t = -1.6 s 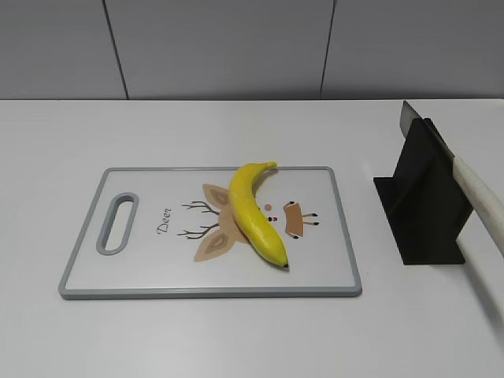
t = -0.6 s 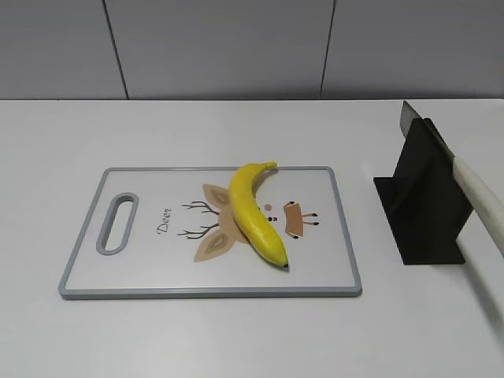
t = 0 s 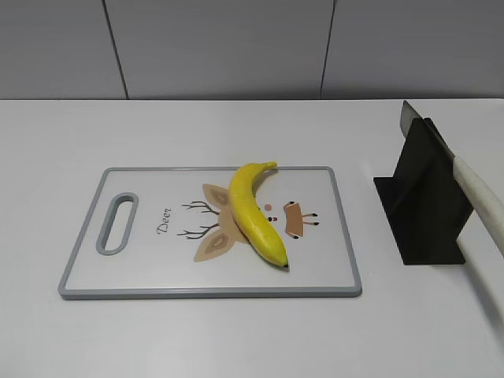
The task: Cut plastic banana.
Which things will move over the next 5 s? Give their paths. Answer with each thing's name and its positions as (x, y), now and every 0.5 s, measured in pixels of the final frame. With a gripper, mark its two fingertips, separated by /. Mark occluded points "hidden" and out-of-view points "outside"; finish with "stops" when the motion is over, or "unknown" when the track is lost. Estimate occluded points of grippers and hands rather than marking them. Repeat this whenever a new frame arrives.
white-handled kitchen knife: (458, 170) (458, 170) (458, 170) (458, 170) (458, 170) (458, 169) (458, 169) (467, 137) (432, 117) (389, 102) (339, 112)
robot's left gripper: outside outside outside outside outside outside outside outside outside outside/(26, 102) (101, 55)/(99, 95)
robot's right gripper: outside outside outside (477, 204)/outside (474, 227)/outside (477, 226)/outside (482, 231)/(500, 229) (501, 195)/outside outside (459, 144)/(465, 133) (404, 141)/(404, 129)

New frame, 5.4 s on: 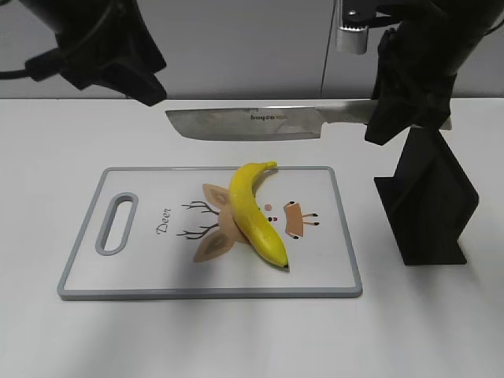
white-handled kitchen knife: (303, 120) (281, 115) (273, 120) (273, 159) (272, 187) (273, 187) (273, 186) (272, 157) (273, 113) (301, 88) (347, 74)
robot's left gripper: (162, 68)/(157, 107) (180, 99)/(176, 132) (180, 124)/(180, 125) (190, 158)/(190, 158) (197, 192)/(197, 192) (199, 193)/(199, 193) (199, 193)/(199, 193) (192, 157)/(192, 157) (184, 112)/(184, 113) (183, 55)/(189, 93) outside
robot's right gripper: (373, 139)/(372, 128) (348, 137)/(347, 126) (337, 139)/(336, 128) (329, 173)/(328, 163) (329, 207)/(327, 198) (329, 207)/(328, 198) (329, 207)/(328, 198) (330, 175)/(329, 166) (337, 130)/(336, 119) (342, 102)/(343, 91) (366, 86)/(370, 76)

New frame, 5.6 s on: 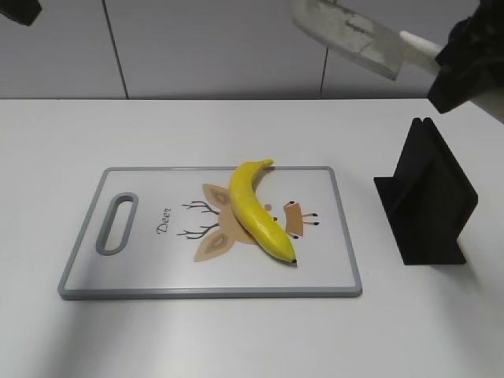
white-handled kitchen knife: (402, 57) (459, 93) (484, 124) (476, 146) (470, 155) (466, 160) (458, 166) stops
robot's left gripper: outside/(25, 17) outside outside outside stops
robot's right gripper: (448, 103)/(463, 95) (499, 164)/outside outside outside (497, 211)/outside (485, 220)/(502, 218) (474, 222)/(492, 220) (449, 205)/outside outside outside outside

